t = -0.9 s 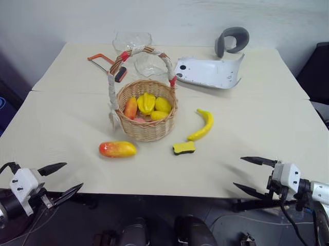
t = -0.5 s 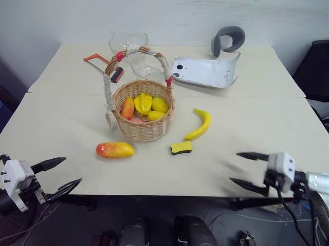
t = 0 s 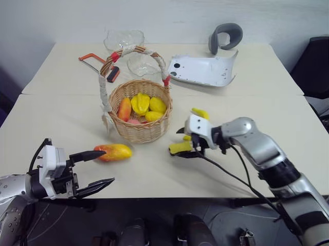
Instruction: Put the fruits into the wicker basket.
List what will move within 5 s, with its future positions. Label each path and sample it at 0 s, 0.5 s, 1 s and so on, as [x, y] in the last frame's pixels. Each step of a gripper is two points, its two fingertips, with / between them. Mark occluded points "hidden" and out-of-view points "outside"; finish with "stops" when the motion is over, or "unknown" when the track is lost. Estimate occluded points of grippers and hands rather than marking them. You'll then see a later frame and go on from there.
yellow and black sponge eraser: [180, 149] [181, 165] [241, 151] [264, 145] [272, 151] [265, 148] [264, 147] hidden hidden [269, 146] hidden
red-yellow mango: [113, 152] [114, 151] [114, 151] [112, 151] [118, 150] [114, 150] [121, 153] [129, 137] [136, 121] [144, 108] [142, 107]
wicker basket: [139, 105] [141, 104] [142, 104] [138, 104] [147, 104] [139, 104] stops
left gripper: [106, 152]/[115, 178] [111, 152]/[119, 178] [129, 142]/[136, 168] [94, 136]/[103, 159] [43, 148]/[49, 170] [109, 142]/[111, 163] [115, 148]/[116, 163] [110, 139]/[113, 157] [104, 129]/[110, 152] [97, 121]/[106, 147] [100, 128]/[111, 153]
right gripper: [176, 133]/[171, 154] [172, 159]/[172, 171] [234, 145]/[230, 155] [246, 126]/[238, 145] [197, 151]/[196, 186] [194, 137]/[188, 169] [197, 140]/[190, 169] [201, 132]/[195, 151] [204, 123]/[200, 132] [205, 115]/[200, 117] [201, 123]/[198, 127]

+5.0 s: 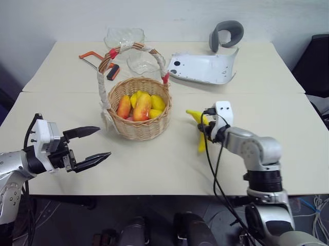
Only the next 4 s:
yellow and black sponge eraser: hidden [250, 132] [263, 145] [267, 147] hidden hidden [265, 146] stops
red-yellow mango: [142, 107] [133, 108] [138, 109] [141, 109] [142, 110] [143, 112] [164, 111] [223, 90] [234, 101]
yellow banana: [202, 128] [170, 109] [133, 90] [131, 92] [133, 94] [135, 95] [160, 94] [230, 77] [244, 94]
wicker basket: [139, 102] [128, 103] [135, 103] [137, 103] [139, 104] [140, 105] [163, 104] [231, 81] [241, 94]
left gripper: [100, 128]/[111, 153] [99, 121]/[113, 143] [91, 122]/[107, 138] [94, 124]/[110, 141] [97, 120]/[113, 138] [99, 117]/[115, 135] [108, 112]/[122, 131] [120, 110]/[131, 130] [125, 108]/[135, 128]
right gripper: [201, 123]/[198, 127] [162, 96]/[157, 105] [126, 83]/[123, 87] [150, 108]/[146, 127] [157, 95]/[153, 108] [164, 82]/[160, 90] [192, 74]/[189, 79] [270, 69]/[266, 73] [277, 90]/[273, 94]

